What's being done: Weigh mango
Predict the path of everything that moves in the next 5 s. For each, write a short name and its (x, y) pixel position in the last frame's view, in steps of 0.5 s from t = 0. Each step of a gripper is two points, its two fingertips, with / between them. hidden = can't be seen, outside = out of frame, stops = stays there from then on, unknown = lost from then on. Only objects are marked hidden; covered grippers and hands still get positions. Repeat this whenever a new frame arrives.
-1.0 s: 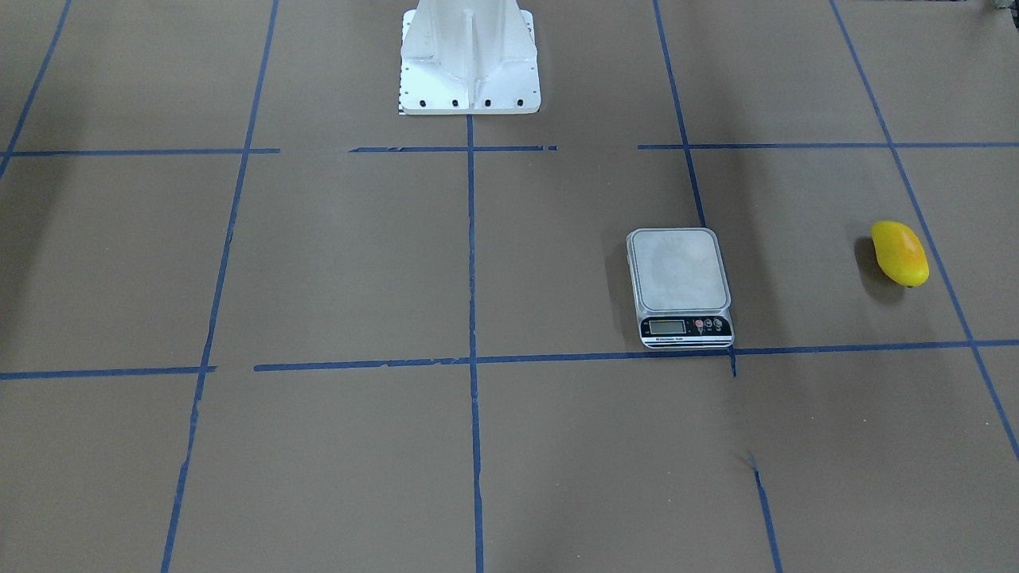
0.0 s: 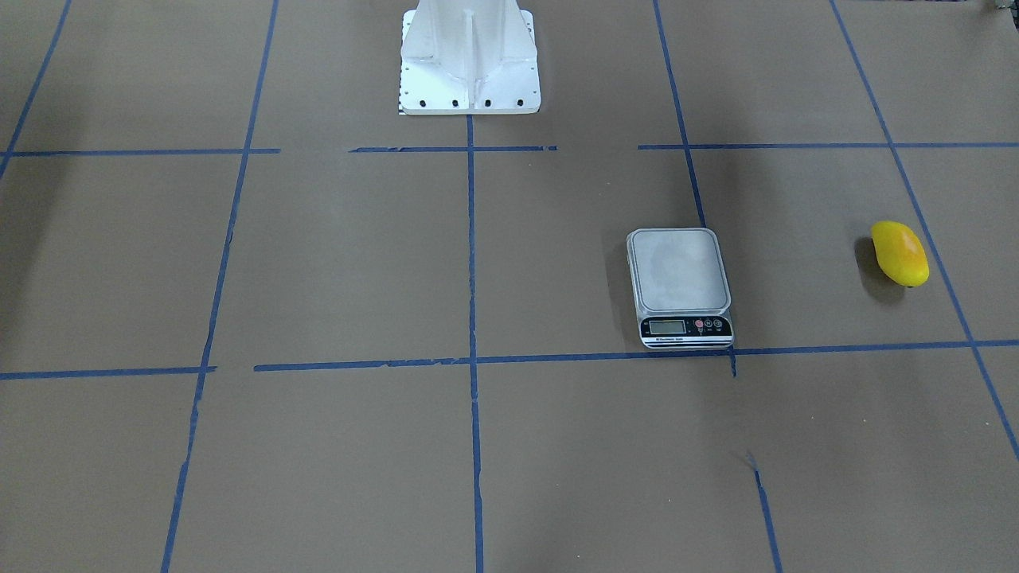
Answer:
yellow mango: (900, 253) (900, 253) (900, 253) (900, 253) (899, 252) (886, 236) (834, 237) (761, 247) (733, 254) (706, 262) (691, 266)
robot's left gripper: outside outside/(993, 220) (975, 235)/(923, 235) (951, 241)/(900, 241) (921, 252)/(873, 251) (903, 246)/(870, 244) (883, 226)/(846, 226) (782, 247)/(745, 251) (713, 261)/(679, 264) (709, 265)/(667, 268) (753, 269)/(698, 271)

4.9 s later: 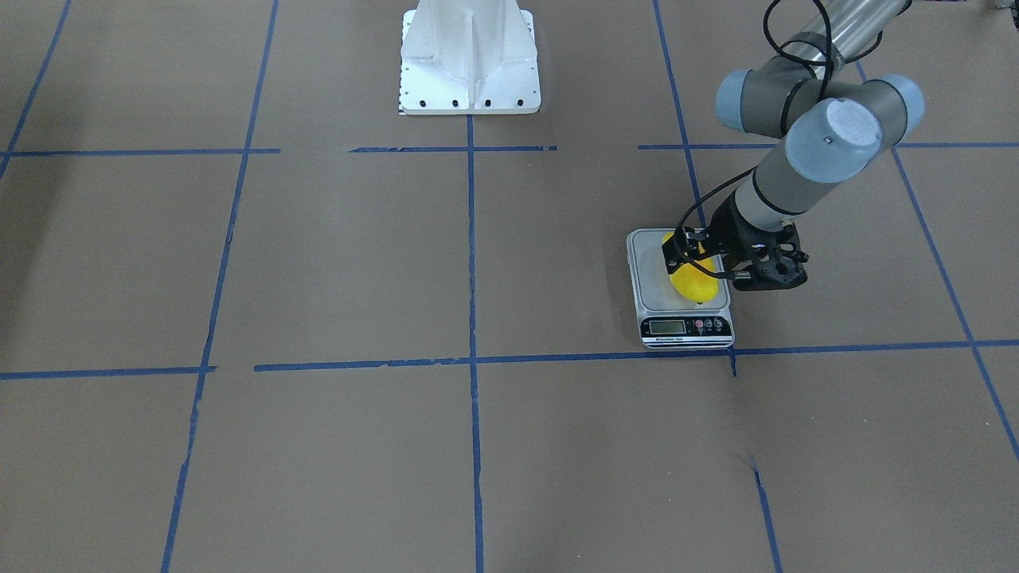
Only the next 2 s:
robot's left gripper: (737, 269)/(683, 271) (895, 260)/(826, 258) outside outside outside

